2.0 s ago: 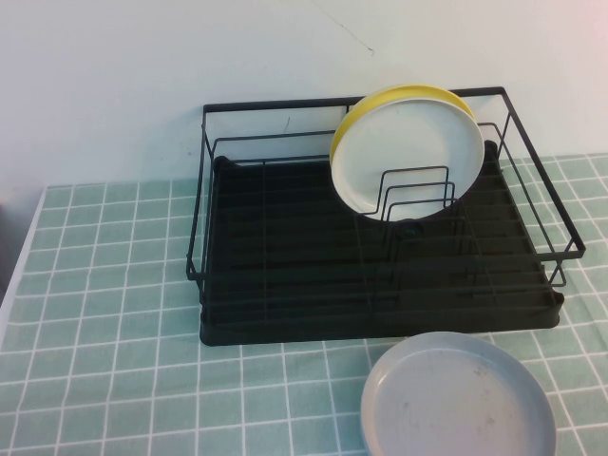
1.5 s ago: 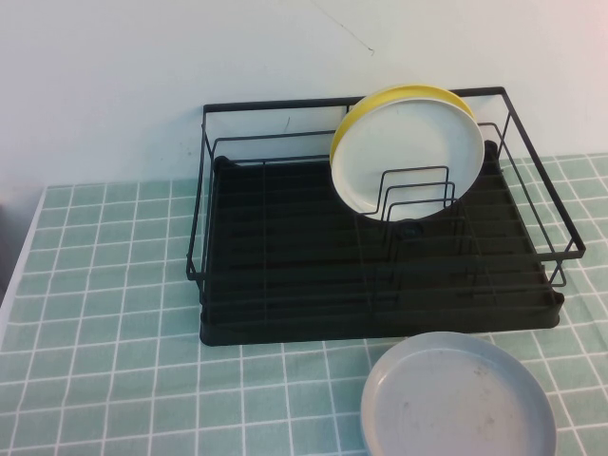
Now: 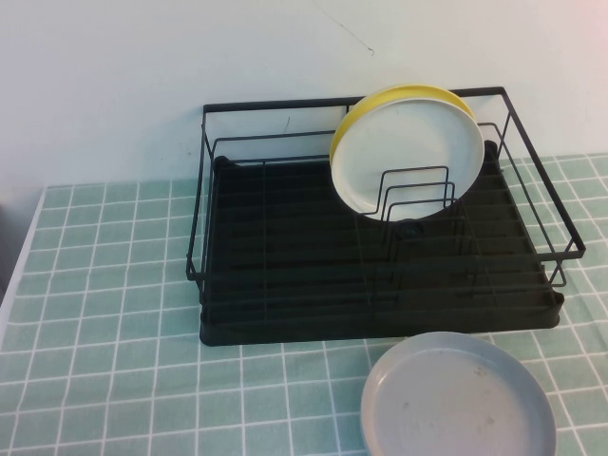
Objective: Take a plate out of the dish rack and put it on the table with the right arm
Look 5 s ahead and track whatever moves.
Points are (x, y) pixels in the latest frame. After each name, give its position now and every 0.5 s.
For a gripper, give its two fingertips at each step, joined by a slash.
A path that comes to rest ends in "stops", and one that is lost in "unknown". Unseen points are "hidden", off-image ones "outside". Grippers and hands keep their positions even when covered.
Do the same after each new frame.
robot's right gripper: outside outside outside outside (487, 104)/(487, 104) (451, 143)/(473, 114) (417, 140)/(435, 113) (416, 140)/(432, 110) (424, 117)/(436, 82) (421, 137)/(432, 104) (427, 119)/(430, 110)

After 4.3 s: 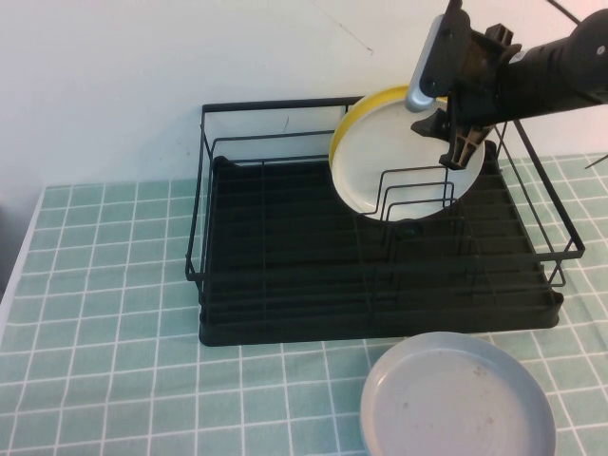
white plate: (408, 160) (406, 162) (418, 161) (488, 193) (515, 263) (476, 390) (470, 395) (464, 400) (458, 406) stops
robot's right gripper: (422, 127)/(434, 93) (424, 126)/(430, 110) (432, 89)/(435, 80) outside (605, 257)/outside (544, 366)/(551, 365) (527, 377)/(562, 371) outside outside outside outside

